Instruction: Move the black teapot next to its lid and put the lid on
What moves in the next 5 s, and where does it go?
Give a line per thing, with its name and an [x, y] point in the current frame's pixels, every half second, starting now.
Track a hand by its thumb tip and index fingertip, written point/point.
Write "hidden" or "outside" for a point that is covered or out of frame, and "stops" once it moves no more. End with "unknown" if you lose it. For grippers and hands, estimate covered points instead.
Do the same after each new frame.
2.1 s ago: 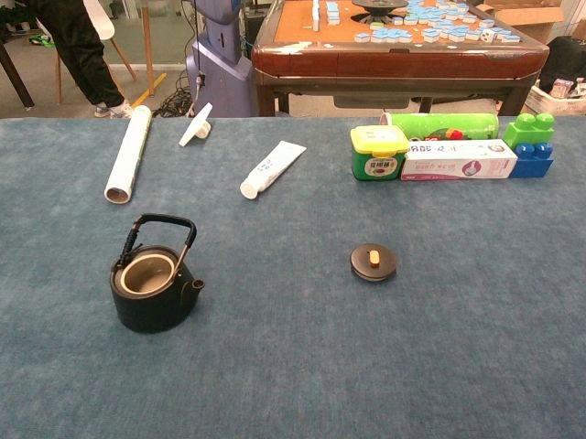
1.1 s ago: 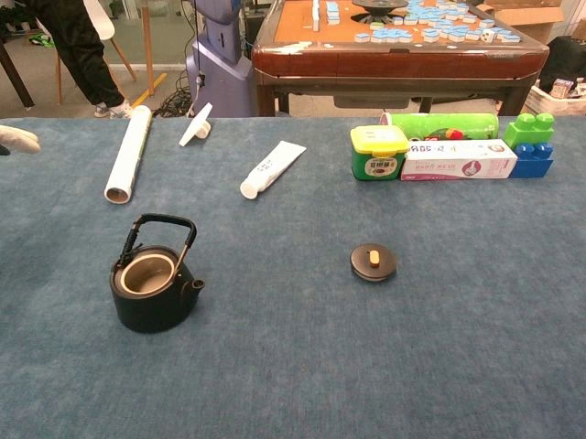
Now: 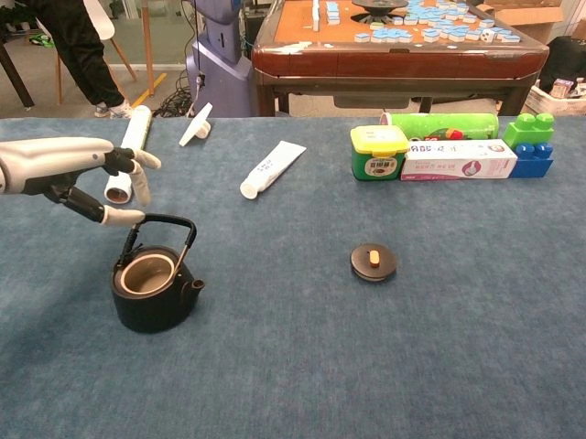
black teapot: [156, 280] [156, 280] [155, 281] [152, 278] [148, 253] [172, 233] [231, 224] [253, 221] [278, 230] [286, 227] [295, 225]
left robot hand: [144, 217]/[146, 203] [160, 223]/[155, 215] [163, 231]/[152, 222] [157, 229]/[141, 222] [142, 202]/[122, 198] [168, 175]/[145, 174] [232, 169]/[211, 168] [271, 172]/[255, 169] [296, 187]/[284, 180] [304, 181]/[292, 176] [305, 177]/[290, 172]

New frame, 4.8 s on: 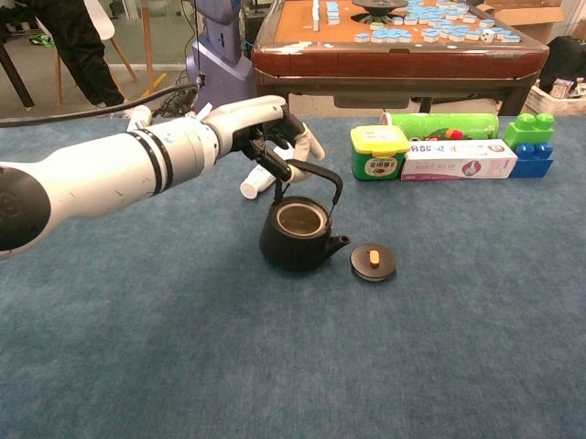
black teapot: [299, 224] [289, 226] stops
left robot hand: [308, 175]/[293, 171] [300, 179]/[286, 174] [287, 190]/[271, 183] [277, 199]/[283, 155] [259, 176]/[273, 114] [153, 148]/[173, 74] [25, 146]/[39, 67] outside outside outside outside
right robot hand: outside outside outside outside outside outside [584, 236]/[544, 177] [527, 258]/[482, 208] [460, 265]/[427, 220] [412, 270]/[385, 228] [390, 280]/[365, 238]

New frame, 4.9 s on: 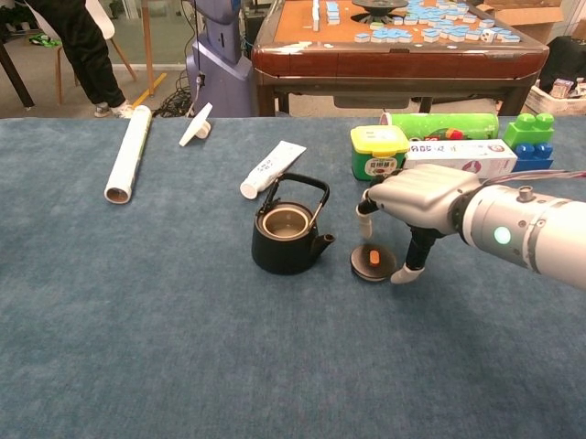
round black lid with orange knob: [374, 262] [374, 262] [374, 262] [372, 262] [370, 256] [345, 211] [311, 193] [296, 201] [289, 207] [282, 210] [283, 212]
right robot hand: [392, 280]/[366, 237] [385, 283]/[361, 241] [378, 284]/[356, 243] [377, 284]/[358, 244] [377, 278]/[360, 238] [351, 234]/[333, 193] [318, 218]/[298, 176] [303, 224]/[284, 184] [296, 229]/[279, 190] [288, 231]/[269, 190] [286, 228]/[253, 175]

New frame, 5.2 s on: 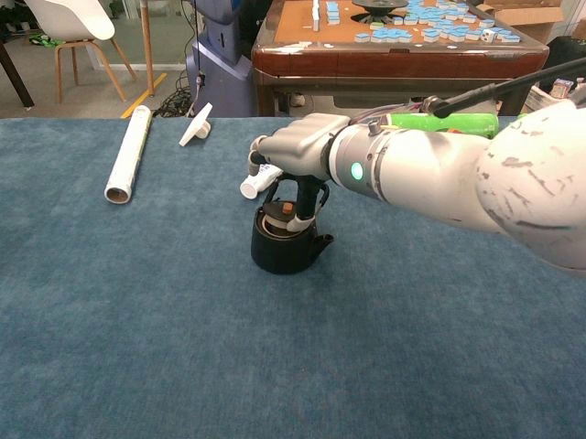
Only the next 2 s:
right robot hand: [287, 228]/[254, 175] [297, 215]/[257, 160] [393, 159]/[353, 90] outside outside

